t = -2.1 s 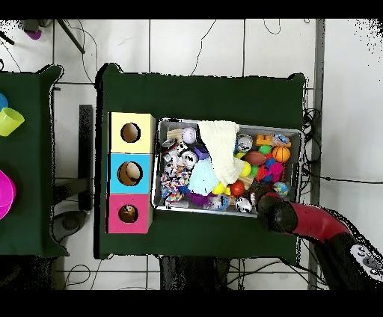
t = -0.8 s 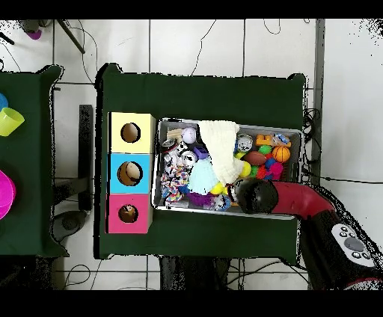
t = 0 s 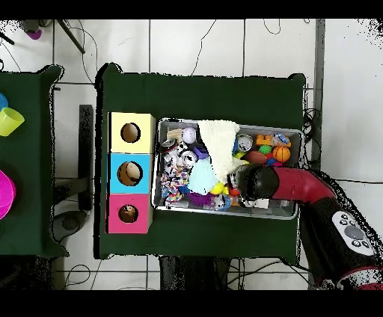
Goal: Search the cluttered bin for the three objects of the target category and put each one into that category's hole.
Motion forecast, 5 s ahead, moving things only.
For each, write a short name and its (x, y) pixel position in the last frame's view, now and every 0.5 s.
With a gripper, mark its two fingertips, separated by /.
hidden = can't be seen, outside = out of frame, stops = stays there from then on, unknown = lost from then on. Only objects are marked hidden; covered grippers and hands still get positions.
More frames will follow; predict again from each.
gripper: (233, 178)/(243, 174) (241, 180)/(252, 176) (254, 162)/(266, 158) (256, 136)/(268, 133) (245, 126)/(256, 122) (241, 119)/(251, 115) (240, 121)/(250, 116) (256, 130)/(266, 125) (282, 145)/(294, 141) (284, 153)/(295, 149) (269, 159)/(279, 155)

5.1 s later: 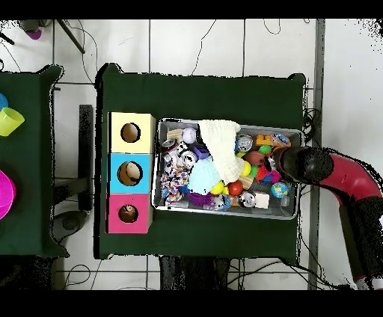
brown toy football: (256, 158) (255, 157) (253, 156) (248, 157) (244, 158) hidden hidden hidden hidden (226, 224) (226, 224)
globe-patterned ball: (280, 190) (278, 198) (278, 200) (279, 200) (279, 199) hidden hidden hidden (281, 200) stops
yellow ball: (243, 168) (243, 168) (244, 170) (244, 173) (245, 176) hidden hidden hidden (269, 187) stops
gripper: (265, 160)/(275, 156) (266, 156)/(276, 153) (265, 153)/(276, 149) (259, 148)/(270, 145) (237, 153)/(248, 154) (232, 167)/(241, 173) (236, 169)/(246, 175) (242, 172)/(252, 178) (253, 167)/(262, 173) (257, 164)/(266, 170) (257, 164)/(267, 170)

